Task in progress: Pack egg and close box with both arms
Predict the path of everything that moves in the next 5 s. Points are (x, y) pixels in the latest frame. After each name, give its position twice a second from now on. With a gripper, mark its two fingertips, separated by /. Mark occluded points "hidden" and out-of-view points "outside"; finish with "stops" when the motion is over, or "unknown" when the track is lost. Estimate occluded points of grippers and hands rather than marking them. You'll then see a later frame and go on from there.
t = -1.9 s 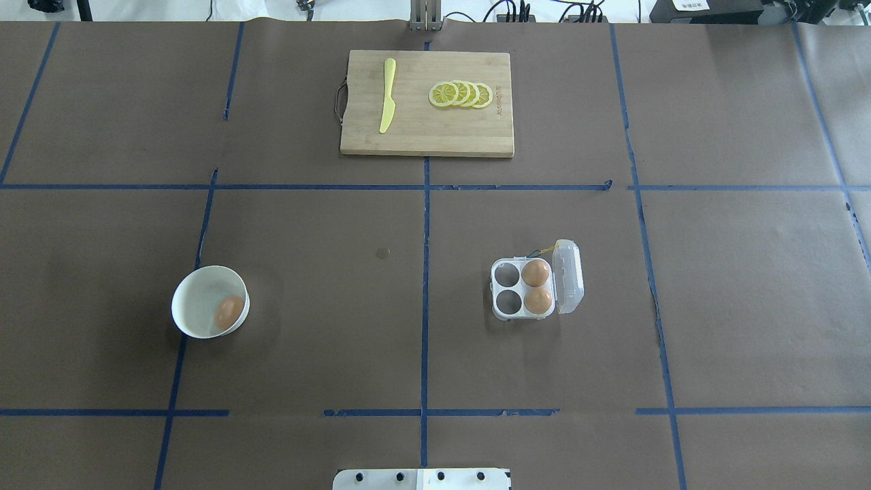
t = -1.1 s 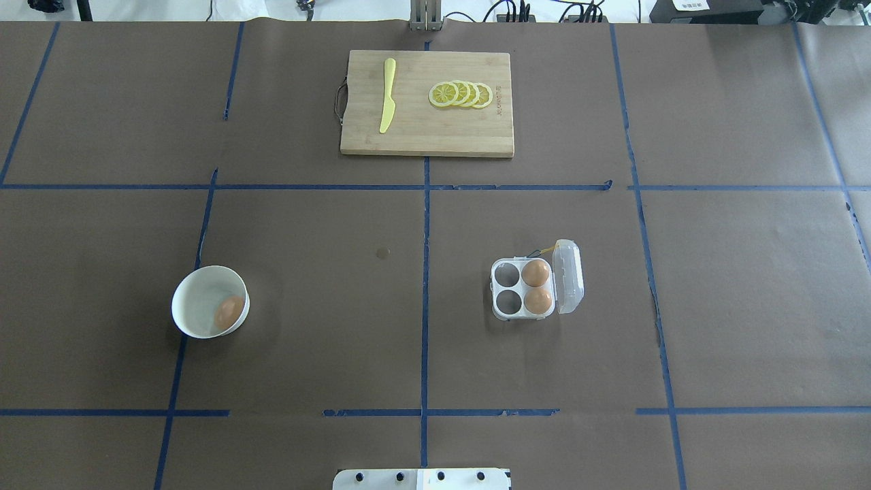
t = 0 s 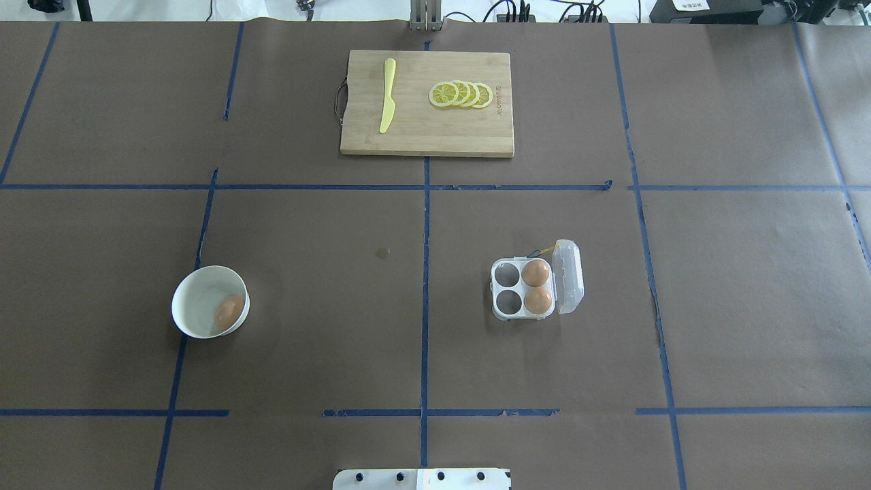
brown egg: (229, 312) (229, 312) (229, 312) (229, 312) (229, 312) (229, 312) (227, 313) (223, 314) (220, 315) (219, 309) (236, 283)
robot's left gripper: outside outside/(27, 112) (94, 173)/(134, 187) (162, 246)/(202, 253) (195, 284)/(225, 291) (207, 293)/(238, 300) (216, 294)/(246, 302) (218, 299)/(250, 307) (220, 300)/(248, 307) (222, 295)/(244, 301) (219, 268)/(241, 275)

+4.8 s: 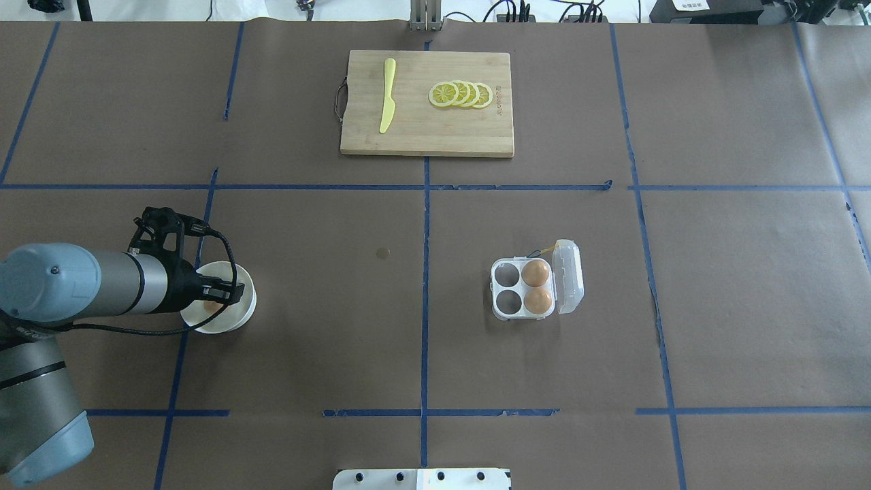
brown egg: (218, 299) (263, 258) (323, 224) (411, 227) (482, 263) (515, 295) (511, 299) stops
robot's left gripper: (220, 282)/(242, 288) (239, 243)/(262, 249) (324, 203)/(346, 211) (413, 216)/(430, 230) (500, 248)/(517, 264) (531, 267)/(549, 284) (529, 264)/(547, 281) (514, 253)/(551, 287) (471, 223)/(509, 251) (345, 173)/(384, 200) (118, 52)/(159, 91)

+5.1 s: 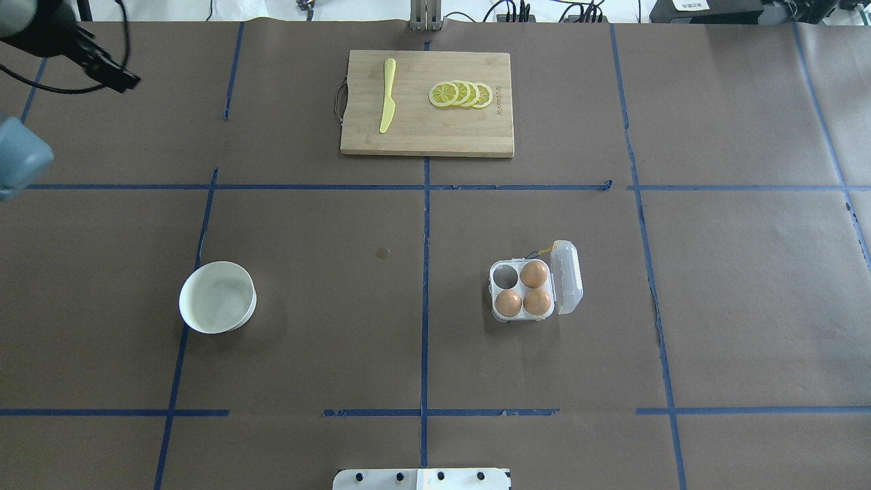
robot's left gripper: (80, 44)/(124, 84) outside outside outside outside outside stops
robot's right gripper: outside outside outside (782, 181)/(829, 180) (712, 230)/(750, 233) (621, 265)/(631, 266) (550, 268)/(550, 268) (578, 250)/(578, 250) (694, 230)/(701, 229) (853, 219)/outside outside

